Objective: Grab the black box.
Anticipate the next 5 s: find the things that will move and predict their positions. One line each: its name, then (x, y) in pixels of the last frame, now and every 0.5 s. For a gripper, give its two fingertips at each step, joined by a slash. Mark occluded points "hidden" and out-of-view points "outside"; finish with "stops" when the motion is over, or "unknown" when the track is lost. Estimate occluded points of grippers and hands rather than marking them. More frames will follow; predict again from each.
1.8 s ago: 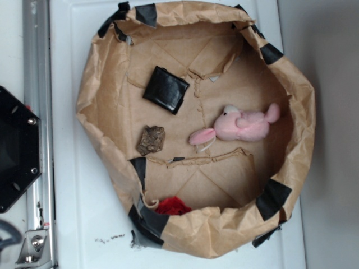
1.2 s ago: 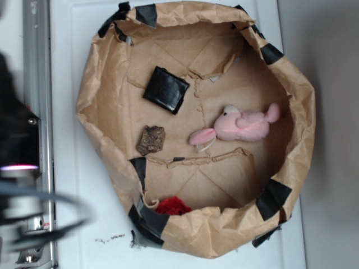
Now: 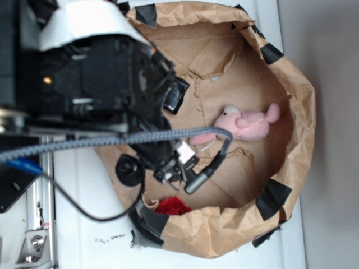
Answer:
robot's right gripper: (126, 117)/(171, 172) (128, 118)/(173, 173) (159, 118)/(196, 166) (160, 101)/(195, 144) (141, 86)/(177, 126) (127, 81)/(162, 121) (132, 74)/(166, 112) (136, 76)/(169, 114) (137, 76)/(169, 114) (155, 80)/(189, 116) (158, 105)/(190, 141)

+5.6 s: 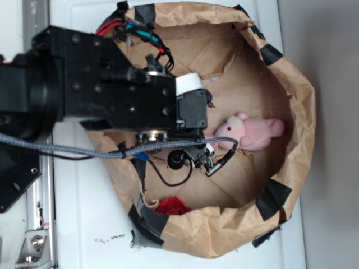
black box: hidden hidden (167, 115) (168, 115) (170, 116) (172, 116) (173, 117) hidden hidden (177, 114) (177, 114)
robot's right gripper: (163, 121)/(194, 161) (167, 122)/(190, 152) (166, 92)/(193, 127) (155, 76)/(183, 117) (152, 83)/(179, 123) (140, 113)/(163, 156) (134, 134)/(154, 179) (146, 135)/(167, 179) (163, 120)/(187, 164) (161, 99)/(186, 145) (171, 85)/(195, 129)

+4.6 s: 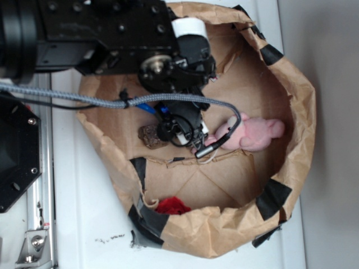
black box: (177, 114) (177, 114) (177, 114) (177, 114) hidden hidden hidden (182, 118) stops
robot's right gripper: (165, 95)/(189, 141) (172, 84)/(195, 127) (170, 87)/(193, 128) (157, 104)/(179, 146) (155, 115)/(177, 156) (160, 120)/(182, 156) (162, 120)/(185, 156) (176, 122)/(193, 147) (208, 109)/(219, 123) (197, 97)/(216, 125) (186, 84)/(210, 127)

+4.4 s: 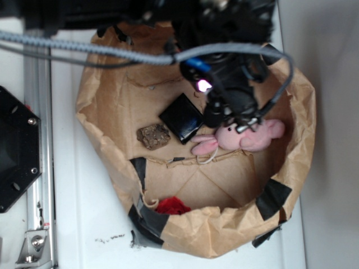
black box: (182, 118) (182, 118) (182, 118) (182, 118) (184, 119) (189, 126) (194, 136) hidden hidden hidden (211, 99)
pink plush bunny: (242, 134) (242, 134) (242, 134) (242, 134) (242, 134) (248, 140) (250, 138) (249, 136) (247, 134) stops
brown rock: (154, 137) (154, 137) (154, 137) (154, 137) (154, 137) (154, 137) (154, 137) (152, 137) (147, 135) (145, 133) (142, 132)
robot's right gripper: (204, 100)/(221, 124) (186, 85)/(209, 126) (179, 91)/(202, 133) (180, 90)/(202, 133) (177, 90)/(199, 132) (177, 106)/(198, 147) (177, 131)/(194, 174) (174, 139)/(187, 174) (171, 135)/(184, 165) (175, 126)/(192, 155) (199, 100)/(220, 140)

